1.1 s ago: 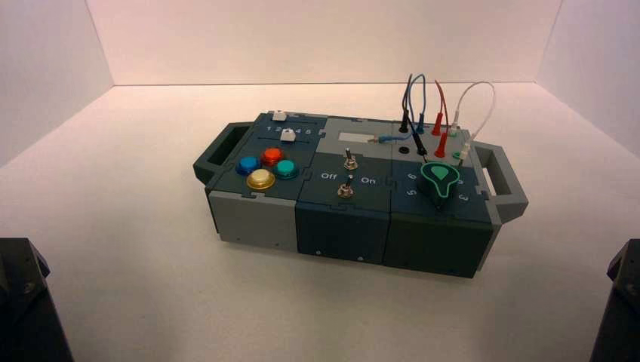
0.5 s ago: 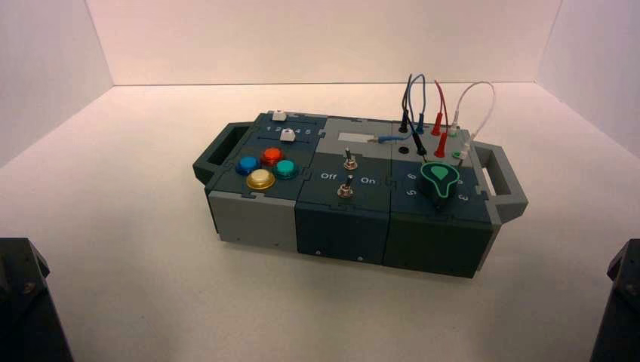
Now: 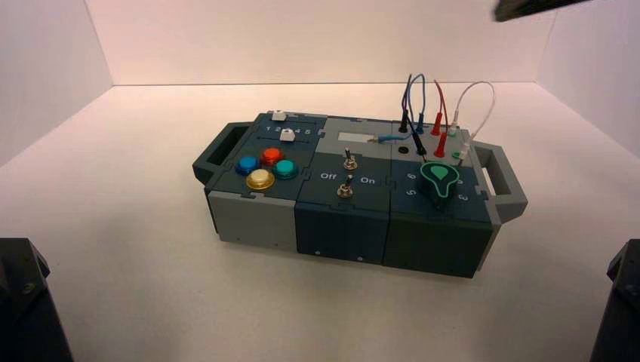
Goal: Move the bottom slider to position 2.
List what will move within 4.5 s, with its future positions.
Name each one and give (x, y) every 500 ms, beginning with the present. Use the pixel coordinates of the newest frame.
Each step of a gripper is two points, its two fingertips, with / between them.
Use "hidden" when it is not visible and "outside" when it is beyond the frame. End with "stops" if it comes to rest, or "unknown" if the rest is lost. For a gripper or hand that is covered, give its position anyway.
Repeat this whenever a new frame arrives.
white slider knob: (288, 135) (288, 135) (288, 135) (288, 135) (287, 135) (284, 134) (281, 134) (279, 134) stops
right gripper: (494, 16)/(497, 21) (421, 51)/(425, 54) (349, 85)/(352, 88) (301, 118)/(305, 119) (295, 136)/(299, 137) (292, 138)/(297, 140) (290, 141)/(294, 142) (287, 140)/(291, 141) (285, 140)/(289, 141) (282, 139)/(286, 140)

